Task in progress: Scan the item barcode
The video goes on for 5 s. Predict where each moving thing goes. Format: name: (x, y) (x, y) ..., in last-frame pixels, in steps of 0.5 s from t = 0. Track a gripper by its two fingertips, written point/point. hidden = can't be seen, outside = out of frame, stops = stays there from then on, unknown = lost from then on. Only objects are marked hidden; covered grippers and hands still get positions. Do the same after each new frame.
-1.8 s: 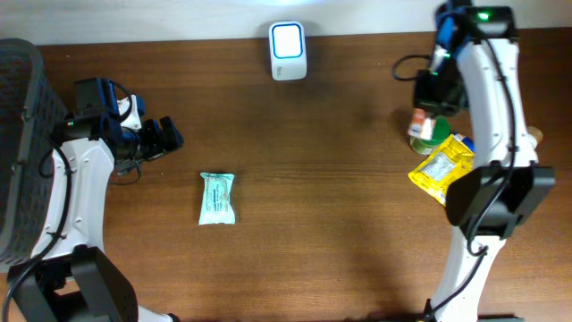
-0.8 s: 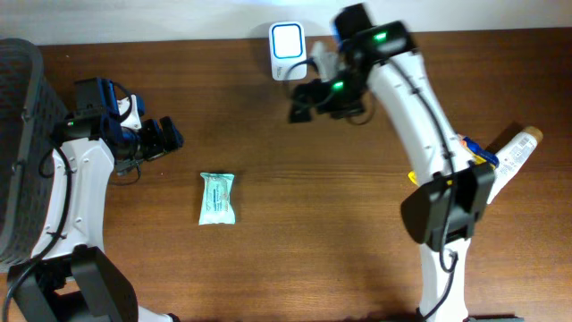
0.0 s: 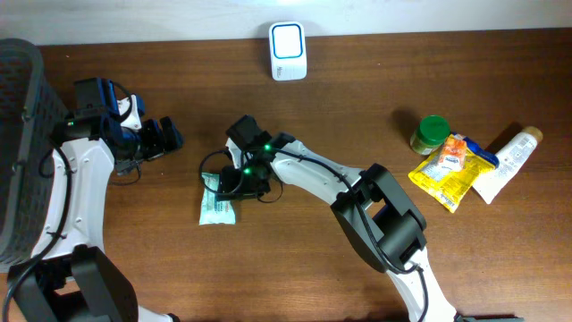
teal packet: (217, 199) (222, 197) (253, 191) (262, 189) (262, 188) hidden hidden (310, 174) (310, 174) (309, 175) (305, 180)
robot's right gripper: (218, 194)/(232, 193) (215, 194)/(216, 194) (265, 165)/(265, 165) (257, 191)/(276, 186) (258, 194)/(270, 195) (291, 179)/(292, 179) (333, 163)/(334, 163) (292, 192)/(300, 182) (307, 138)/(307, 138) (312, 154)/(312, 154) (279, 178)/(279, 177)

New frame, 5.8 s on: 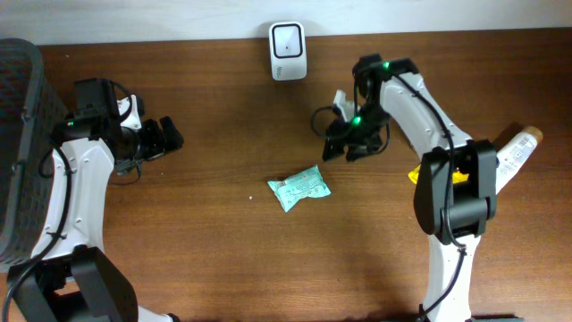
teal packet: (299, 188) (299, 188) (292, 191) (299, 171) (319, 134) hidden hidden hidden hidden (304, 21) (326, 63)
robot's right gripper: (324, 159)/(343, 160) (303, 183)/(318, 182) (305, 185)/(305, 186) (308, 161)/(309, 161) (335, 137)/(335, 137) (331, 38)/(332, 37) (301, 2)/(302, 2) (299, 10)/(300, 10) (310, 17)/(310, 17) (316, 20)/(316, 19) (344, 8)/(344, 8)

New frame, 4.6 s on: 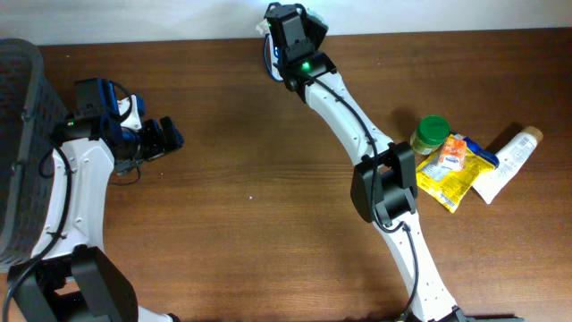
teal packet: (304, 21) (331, 74) (371, 131) (404, 166) (421, 179) stops
robot's right gripper: (316, 26)/(316, 26) (363, 37)/(363, 37) (372, 134)/(372, 134) (430, 168)/(431, 168) (432, 159)/(451, 163) (413, 158)/(475, 159) (437, 172)/(504, 173) (439, 122)/(510, 113) (401, 186)/(454, 178) (387, 200)/(433, 190) (385, 202)/(431, 192)

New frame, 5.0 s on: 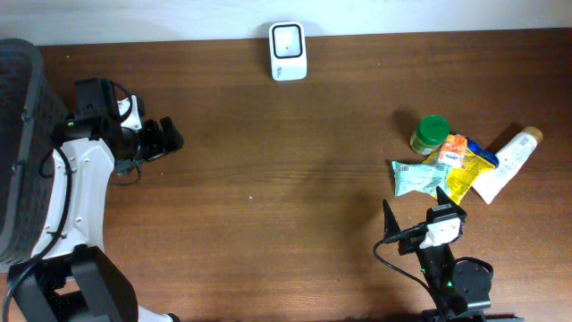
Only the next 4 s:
robot's left gripper: (142, 156)/(180, 138) (142, 156)/(180, 138) (151, 136)/(199, 136) (154, 177)/(205, 190) (152, 203)/(201, 210) (148, 202)/(198, 208) stops

